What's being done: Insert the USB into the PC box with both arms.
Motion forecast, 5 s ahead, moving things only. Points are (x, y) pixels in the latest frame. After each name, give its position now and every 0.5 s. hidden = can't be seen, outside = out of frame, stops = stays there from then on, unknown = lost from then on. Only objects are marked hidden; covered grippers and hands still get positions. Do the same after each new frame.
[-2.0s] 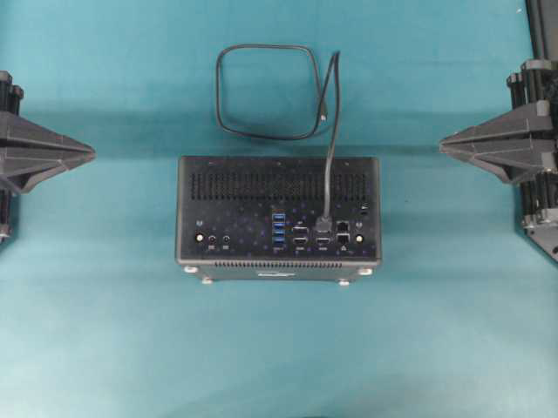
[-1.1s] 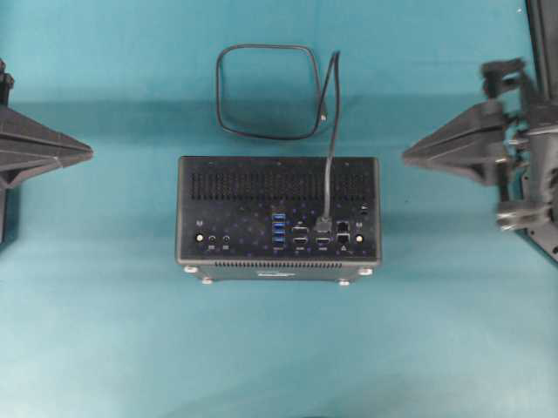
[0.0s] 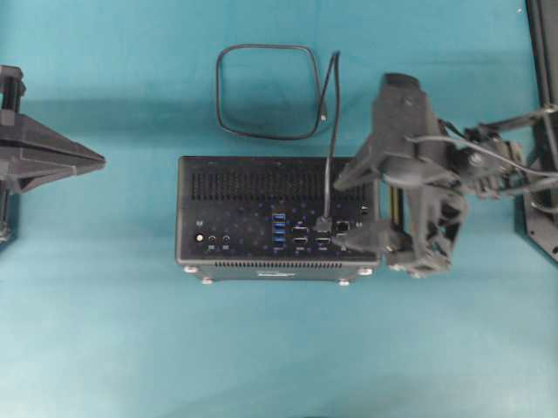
black USB cable: (298, 124) (298, 124) (298, 124) (298, 124) (298, 123) (295, 120) (284, 115) (281, 111) (281, 112) stops
robot's left gripper: (77, 158) (72, 156) (69, 157) (69, 156) (69, 156) (69, 156) (69, 156) (69, 156) (68, 155) (62, 153) (62, 153)
robot's right gripper: (352, 212) (340, 203) (330, 207) (328, 212) (329, 219) (324, 215) (292, 205) (286, 196) (284, 197) (286, 207) (290, 214)

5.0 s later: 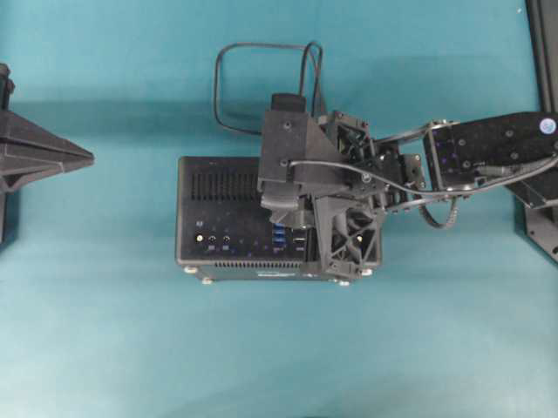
robot's left gripper: (62, 153) (62, 153) (62, 153) (62, 153) (62, 153) (63, 153) (63, 153) (62, 153) (54, 150) stops
robot's right gripper: (290, 214) (290, 208) (289, 214) (289, 212) (288, 216) (284, 220) (289, 221) (288, 196) (283, 197) (293, 203) (293, 198)

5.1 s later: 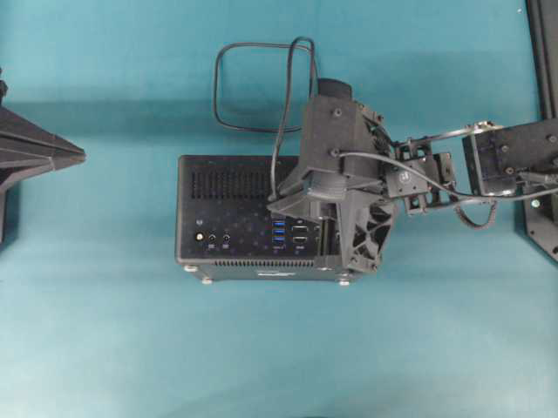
robot's left gripper: (51, 149) (52, 149) (52, 149) (52, 147) (52, 147) (45, 144) (48, 144) (55, 167) stops
robot's right gripper: (292, 197) (293, 212) (291, 210) (289, 215) (290, 212) (296, 211) (323, 194) (349, 191) (368, 188) (378, 186) (388, 185)

